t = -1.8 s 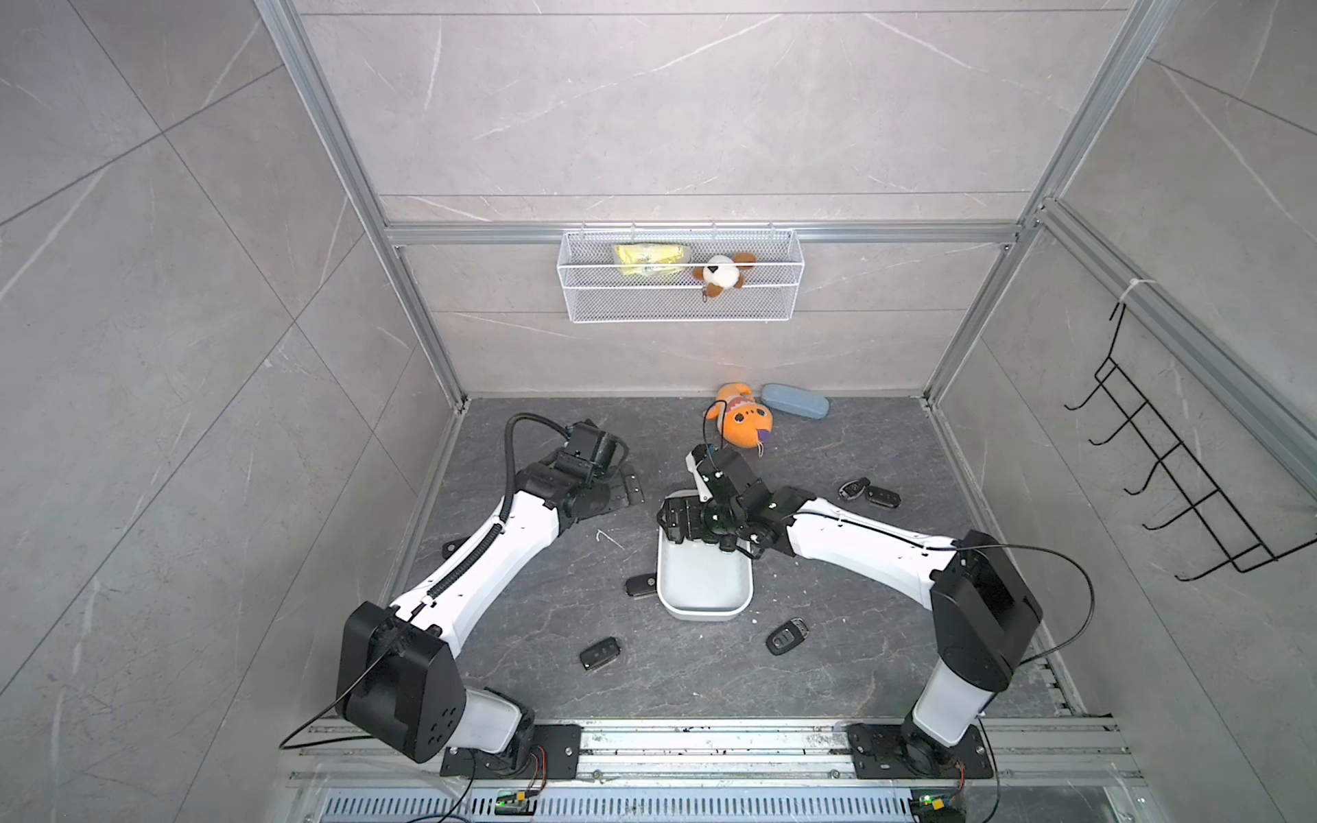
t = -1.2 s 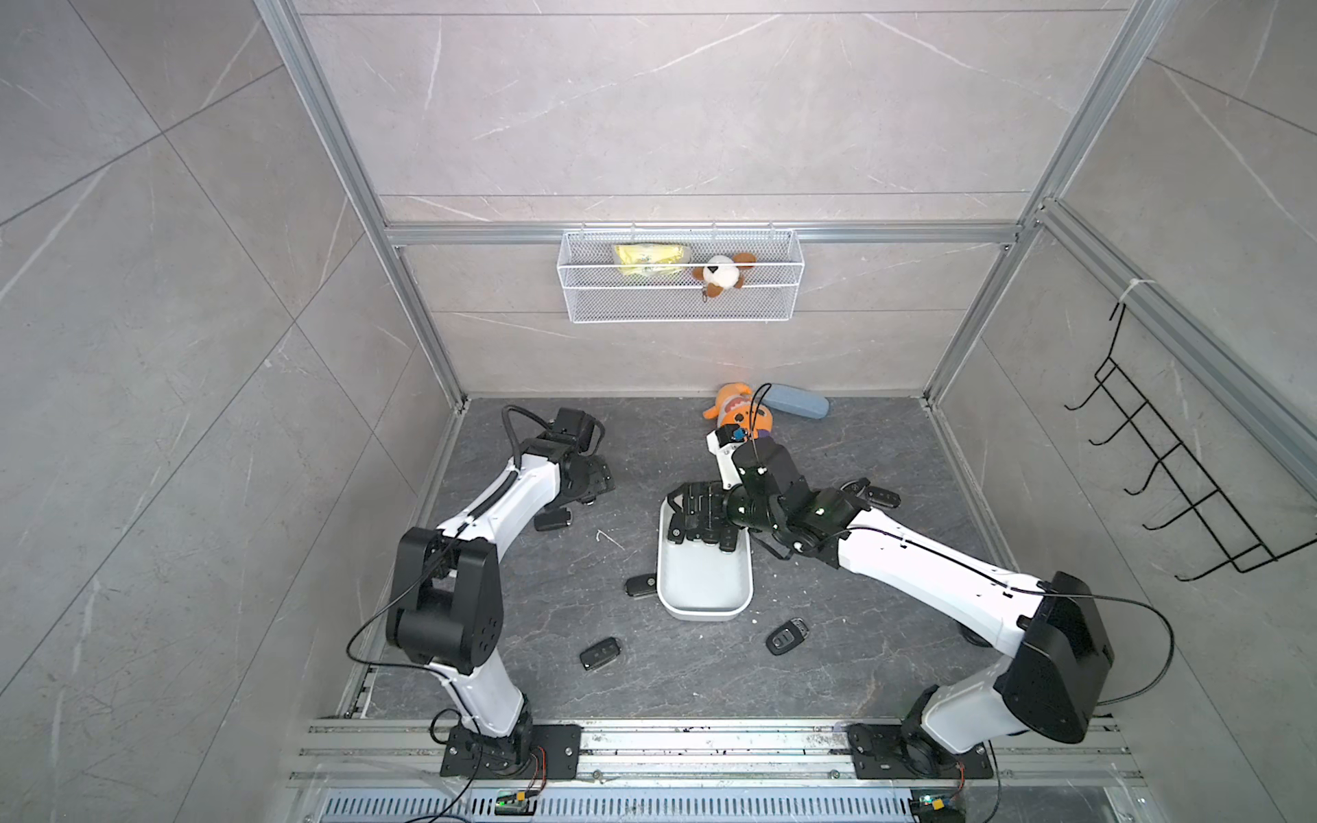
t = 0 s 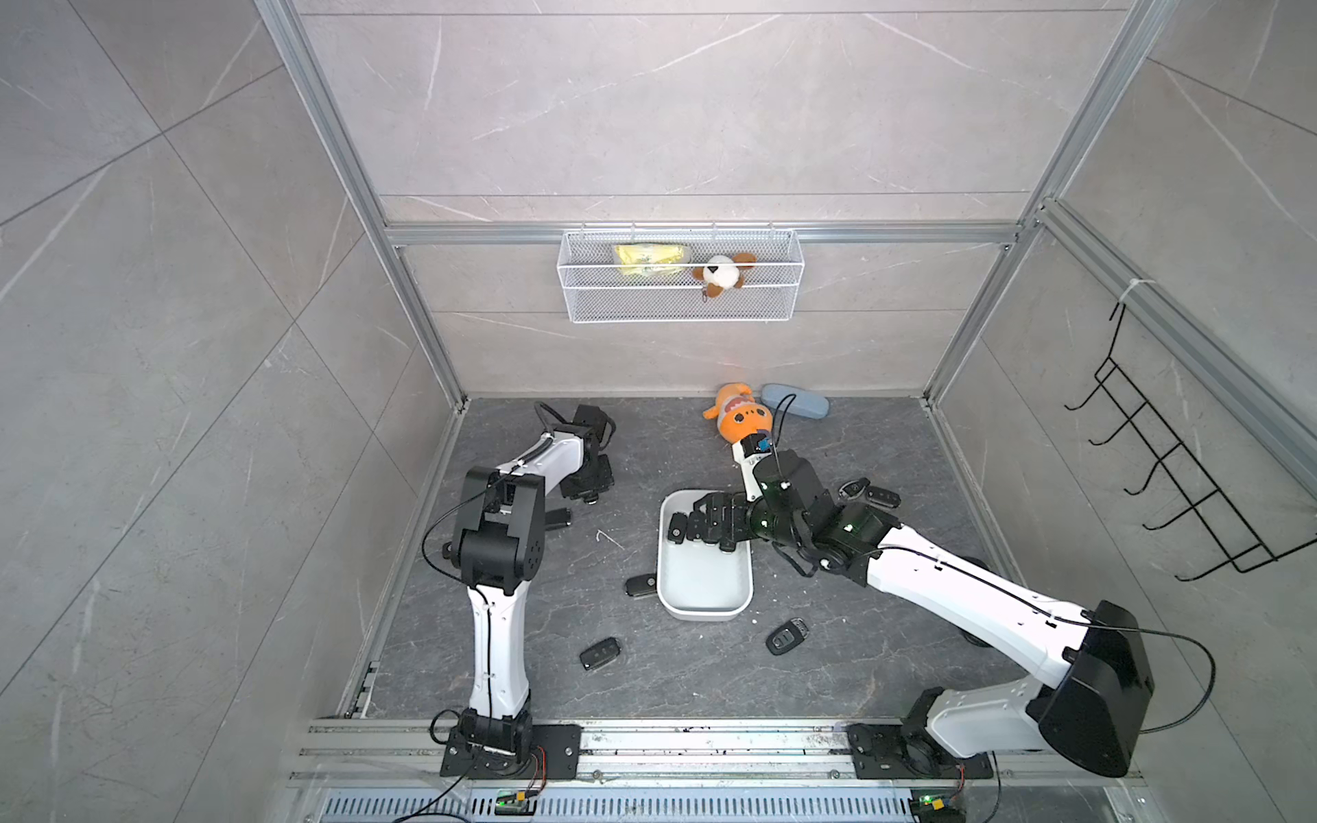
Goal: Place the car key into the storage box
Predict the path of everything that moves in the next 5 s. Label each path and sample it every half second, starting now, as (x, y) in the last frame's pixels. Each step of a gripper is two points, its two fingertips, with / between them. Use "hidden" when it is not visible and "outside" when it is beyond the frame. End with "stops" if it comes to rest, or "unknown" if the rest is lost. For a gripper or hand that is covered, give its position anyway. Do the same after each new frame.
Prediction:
black car key: (591, 494) (598, 490) hidden hidden hidden (678, 558) stops
robot's left gripper: (582, 493)/(597, 489) (590, 489)/(606, 485) (659, 517)/(677, 516) (681, 558)/(698, 558) (676, 559)/(693, 559) (669, 559)/(686, 559) (665, 559)/(687, 560) (665, 542)/(698, 541) (668, 518)/(722, 517) (662, 499)/(716, 497) (656, 494)/(709, 490)
robot's right gripper: (695, 507)/(742, 500) (692, 517)/(739, 510) (724, 535)/(770, 527) (751, 550)/(798, 543) (756, 552)/(804, 547) (757, 552)/(805, 547) (756, 553)/(804, 547) (778, 541)/(833, 542) (818, 507)/(873, 522) (847, 477)/(891, 504) (855, 450)/(894, 479)

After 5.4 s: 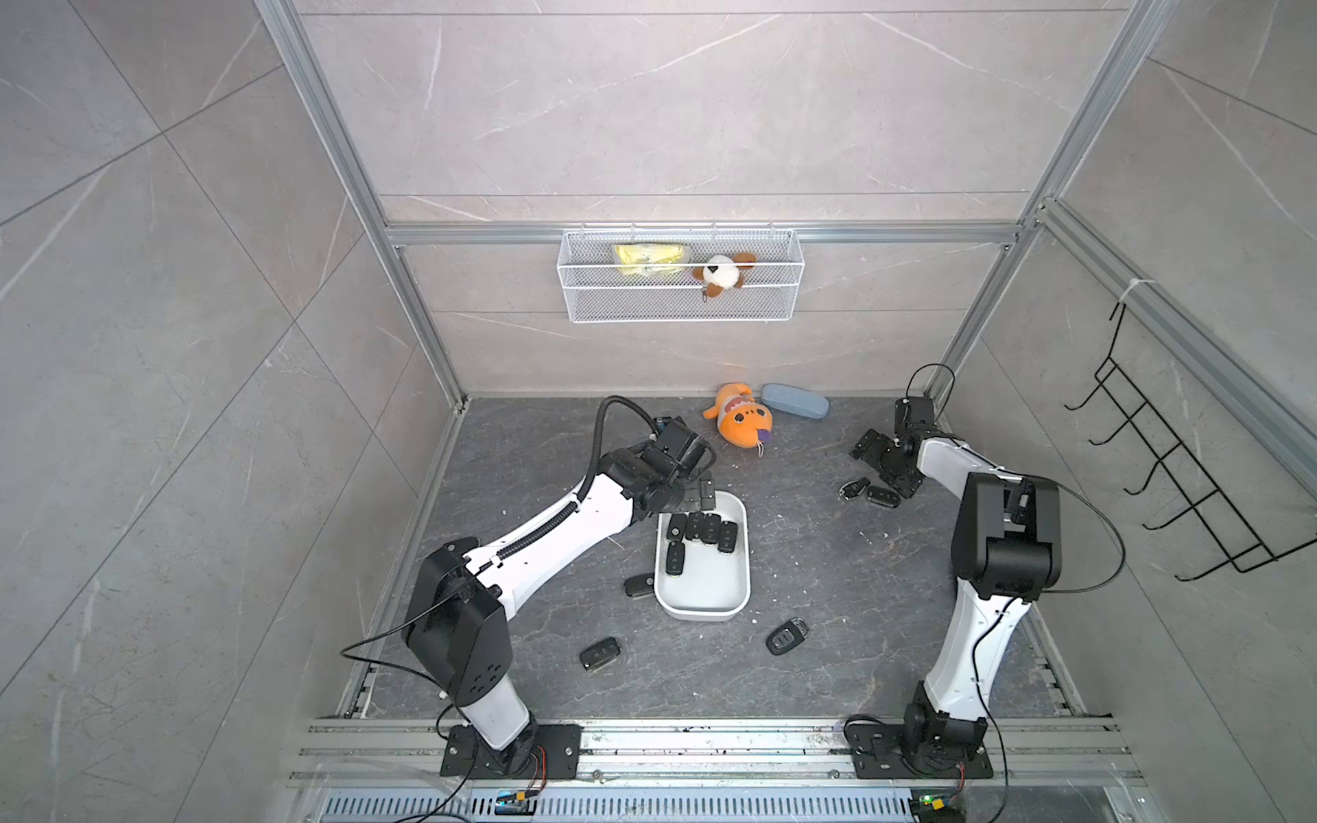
black car key: (883, 496) (882, 500) (880, 502) (878, 502) (876, 502) (873, 501) (869, 502) (845, 508) (775, 527) (702, 562) (694, 562)
robot's left gripper: (651, 495)/(704, 491) (648, 499)/(700, 494) (650, 498)/(701, 492) (650, 504)/(701, 498) (653, 505)/(704, 498) (655, 504)/(706, 497) (653, 502)/(704, 496) (649, 506)/(699, 498) (622, 513)/(671, 501) (594, 525)/(645, 510) (587, 530)/(639, 515)
robot's right gripper: (857, 454)/(893, 482) (853, 464)/(889, 492) (856, 481)/(891, 508) (862, 493)/(887, 512) (866, 490)/(885, 503) (863, 493)/(881, 503) (863, 496)/(878, 504) (853, 487)/(870, 495) (756, 516)/(774, 520) (691, 557)/(709, 558) (681, 555)/(698, 556)

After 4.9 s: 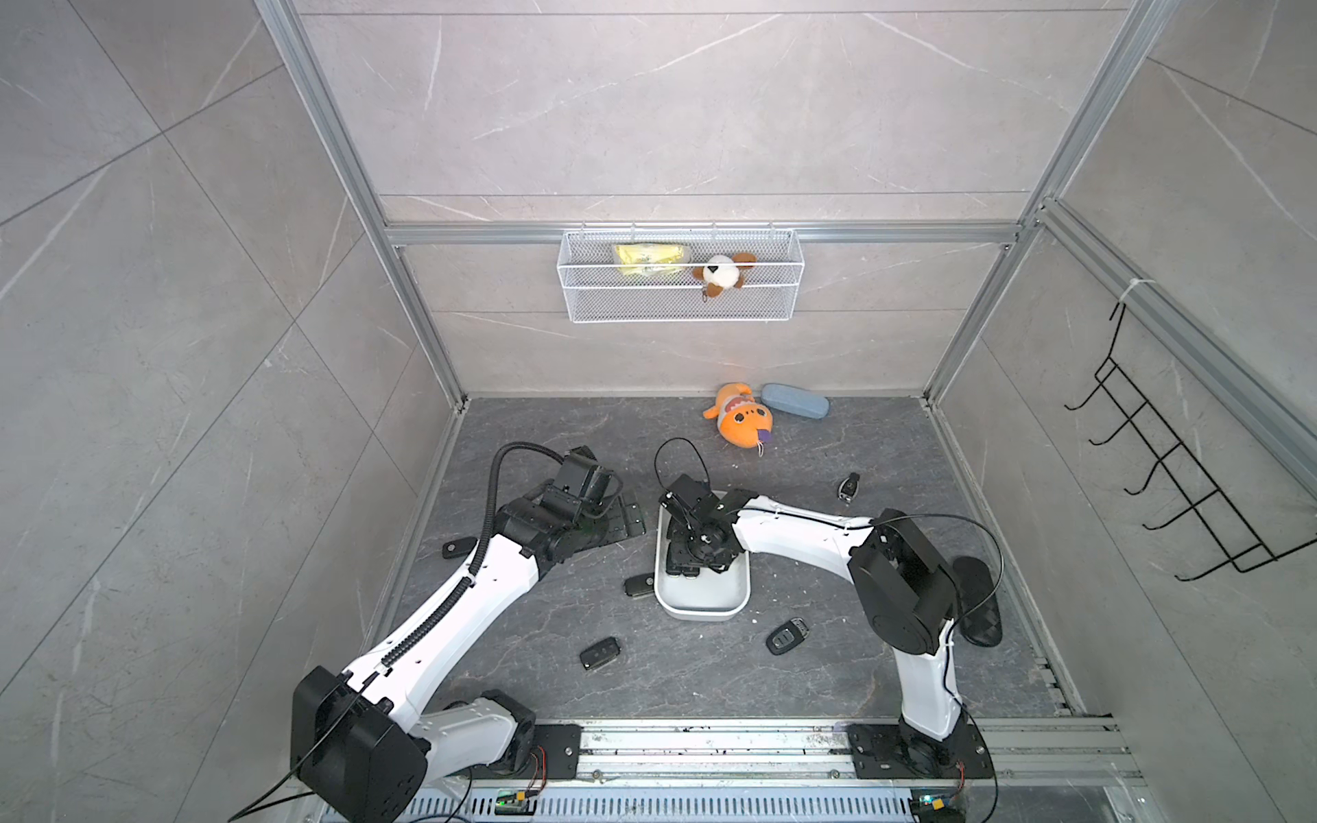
black car key: (640, 584) (640, 584) (640, 584) (640, 584) (640, 584) (640, 584) (639, 580) (638, 573) (632, 567) (632, 559) hidden
robot's left gripper: (587, 530)/(639, 514) (587, 530)/(639, 515) (587, 531)/(638, 516) (577, 532)/(628, 516) (583, 565)/(628, 557) (601, 598)/(645, 595) (600, 595)/(644, 593) (607, 577)/(650, 576) (625, 568)/(642, 567) (624, 560)/(641, 558) (663, 530)/(680, 529)
robot's right gripper: (681, 555)/(698, 556) (680, 553)/(700, 555) (673, 551)/(705, 554) (653, 522)/(702, 526) (659, 510)/(706, 513) (660, 507)/(707, 511) (660, 508)/(707, 512) (660, 508)/(707, 513) (661, 508)/(708, 513) (674, 510)/(720, 515) (719, 522)/(766, 529)

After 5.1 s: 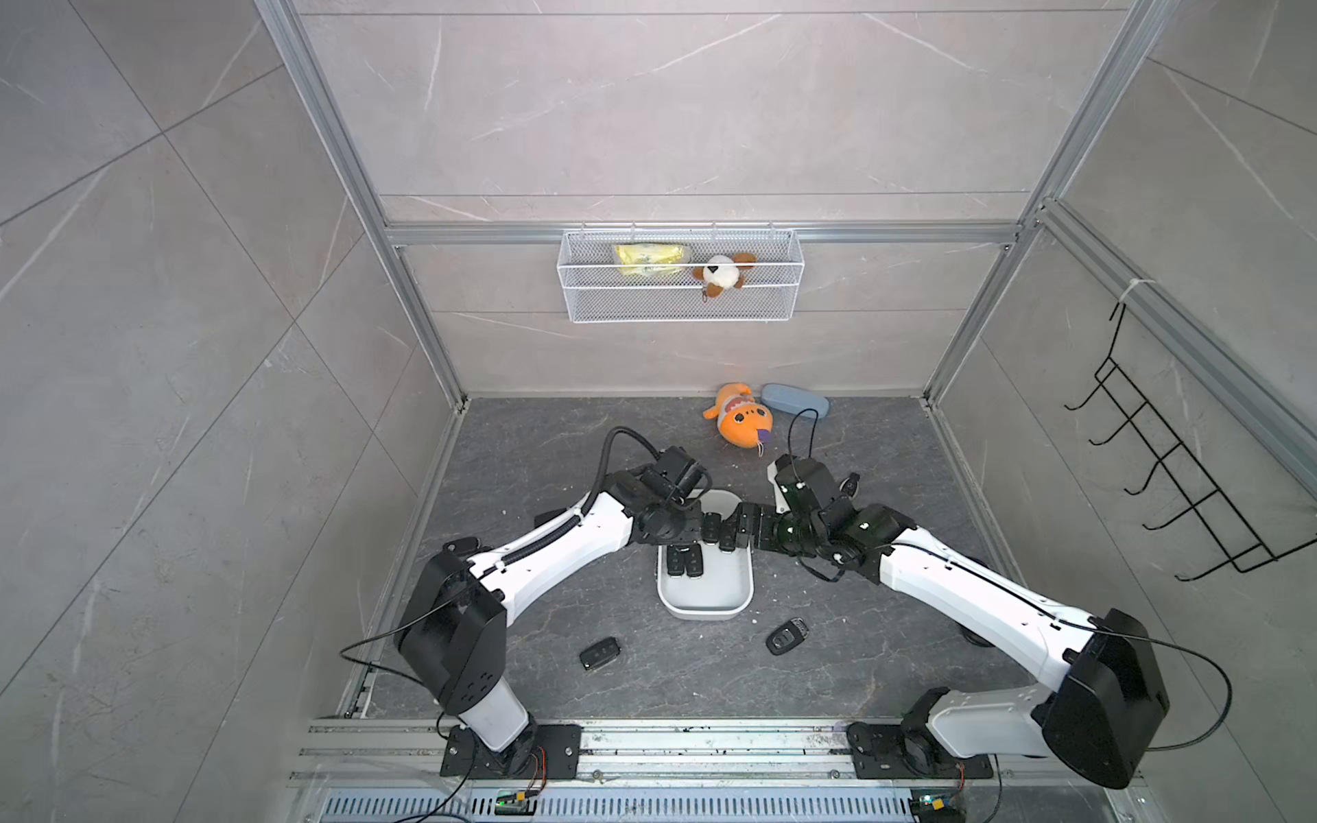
robot's left gripper: (675, 530)/(693, 529) (702, 545)/(719, 545) (703, 556)/(719, 556) (702, 555)/(721, 556) (700, 555)/(723, 556) (699, 555)/(722, 556) (668, 532)/(717, 529) (596, 572)/(650, 555) (570, 648)/(606, 610) (585, 677)/(603, 633) (591, 675)/(603, 641)
robot's right gripper: (726, 525)/(773, 532) (759, 531)/(806, 540) (763, 534)/(811, 544) (763, 536)/(811, 546) (763, 537)/(811, 547) (763, 537)/(811, 547) (744, 536)/(789, 543) (697, 537)/(739, 535) (685, 539)/(725, 535) stops

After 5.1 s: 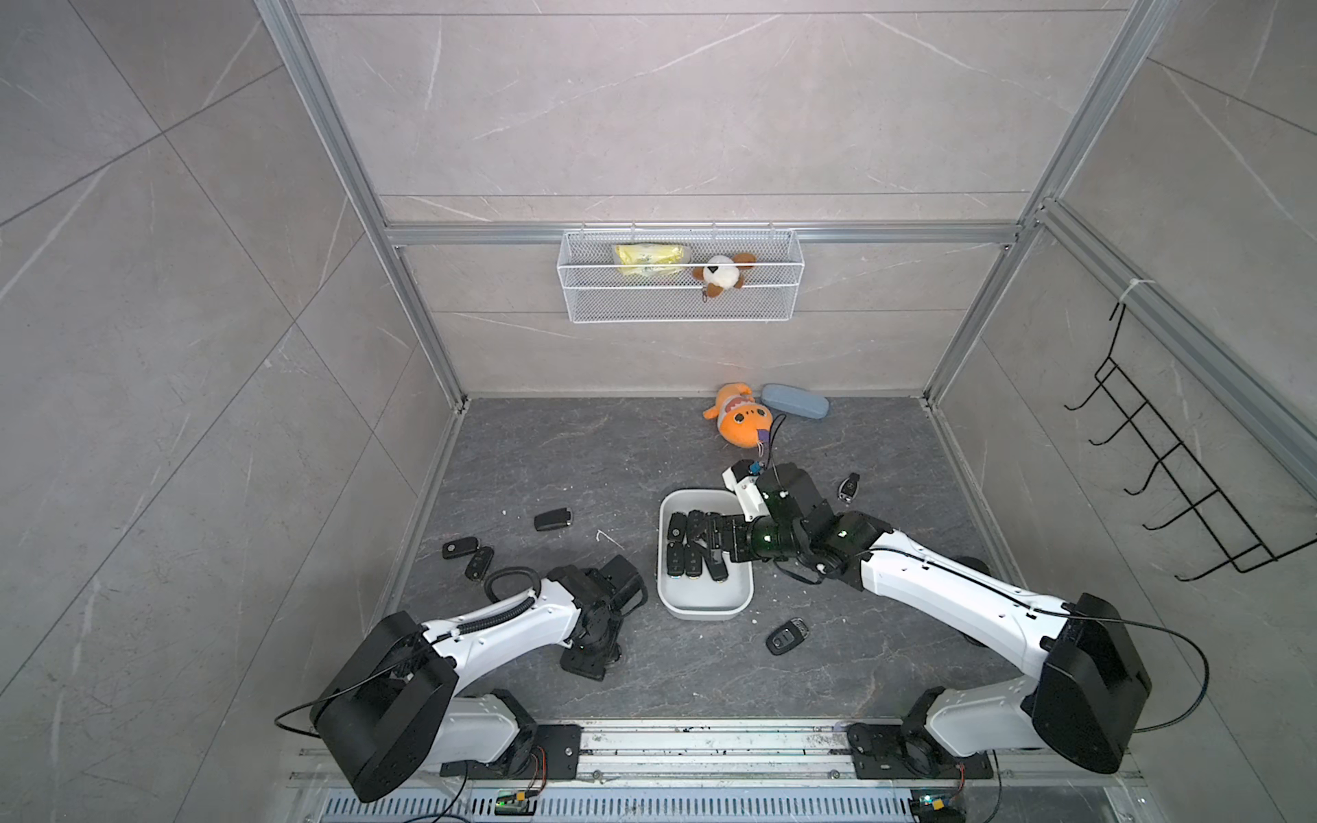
black car key: (599, 652) (615, 615) (630, 576) (672, 545) (714, 555) (731, 564) stops
robot's left gripper: (591, 672)/(603, 640) (596, 639)/(605, 622) (619, 573)/(632, 559) (666, 537)/(682, 529) (717, 547)/(733, 543) (725, 558)/(743, 555) (721, 558)/(745, 554) (702, 536)/(738, 531) (625, 524)/(675, 511) (555, 533)/(603, 508) (524, 546)/(565, 513)
robot's right gripper: (688, 540)/(728, 535) (690, 537)/(731, 533) (707, 529)/(752, 529) (737, 525)/(784, 528) (751, 530)/(800, 533) (754, 537)/(804, 541) (754, 538)/(804, 542) (740, 545)/(787, 546) (716, 534)/(760, 534) (672, 523)/(712, 518) (653, 510)/(691, 504)

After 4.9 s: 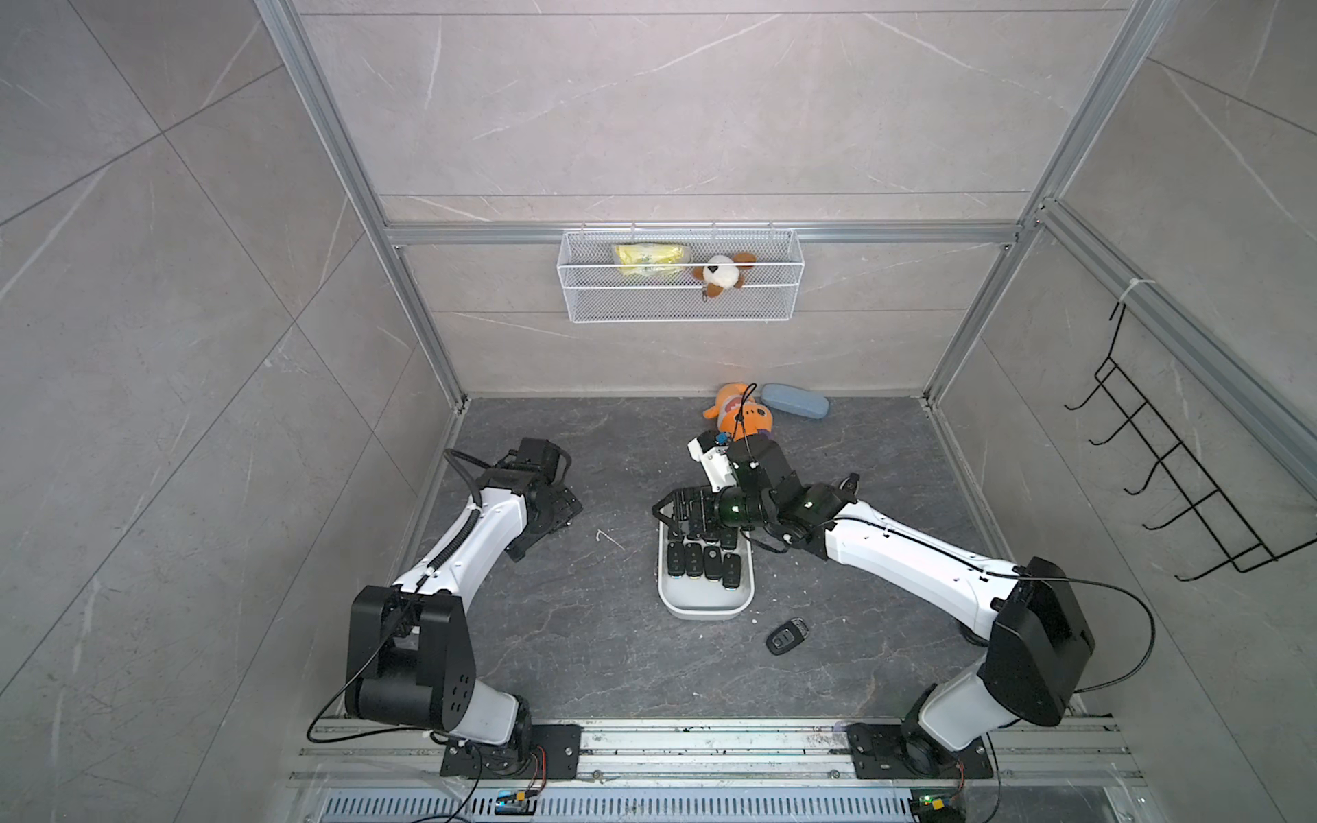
black car key: (552, 518) (552, 518) (553, 518) (554, 518) (563, 518) (572, 517) (622, 535) (676, 573) (688, 584) stops
robot's left gripper: (524, 545)/(565, 513) (532, 544)/(564, 511) (542, 539)/(568, 508) (548, 529)/(570, 502) (553, 526)/(565, 512) (555, 527)/(569, 513) (619, 530)/(638, 521) (673, 569)/(695, 566) (684, 591)/(706, 590) stops
robot's right gripper: (653, 511)/(692, 505) (649, 508)/(688, 501) (653, 505)/(692, 497) (659, 496)/(698, 491) (661, 495)/(700, 490) (668, 506)/(707, 502) (707, 517)/(749, 513) (741, 539)/(784, 534) (748, 562)/(789, 557) stops

